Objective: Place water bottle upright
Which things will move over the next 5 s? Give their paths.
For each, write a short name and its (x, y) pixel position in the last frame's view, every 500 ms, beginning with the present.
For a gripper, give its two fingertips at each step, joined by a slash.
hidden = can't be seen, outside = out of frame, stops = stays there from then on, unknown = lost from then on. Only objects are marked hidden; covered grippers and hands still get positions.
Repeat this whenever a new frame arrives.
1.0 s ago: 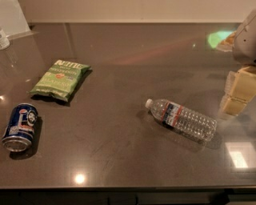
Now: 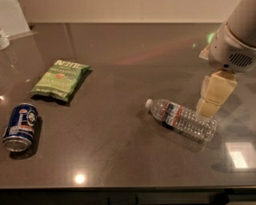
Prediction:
clear plastic water bottle: (183, 120) (183, 120) (183, 120) (183, 120) (183, 120) (183, 115) (185, 102) (184, 85) (180, 72) (175, 66) (173, 64)
robot gripper with yellow fingers: (201, 119)/(201, 56) (181, 127)/(191, 73) (171, 134)/(182, 82) (167, 135)/(177, 93) (167, 129)/(174, 107) (168, 122)/(176, 102) (170, 107)/(177, 88) (169, 89)/(178, 70) (166, 75)/(176, 58) (164, 68)/(173, 52) (163, 67)/(171, 51)

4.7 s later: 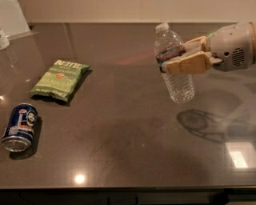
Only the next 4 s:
clear plastic water bottle: (174, 64) (172, 64) (169, 68) (167, 73) (166, 78) (165, 81) (163, 84) (157, 84) (142, 81)
robot gripper with yellow fingers: (164, 67)/(172, 51) (163, 67)/(171, 51) (162, 70)/(169, 56) (161, 76)/(168, 62) (160, 82)/(166, 67) (159, 85)/(166, 70) (158, 88)/(165, 72) (160, 95)/(165, 70) (167, 110)/(168, 62)

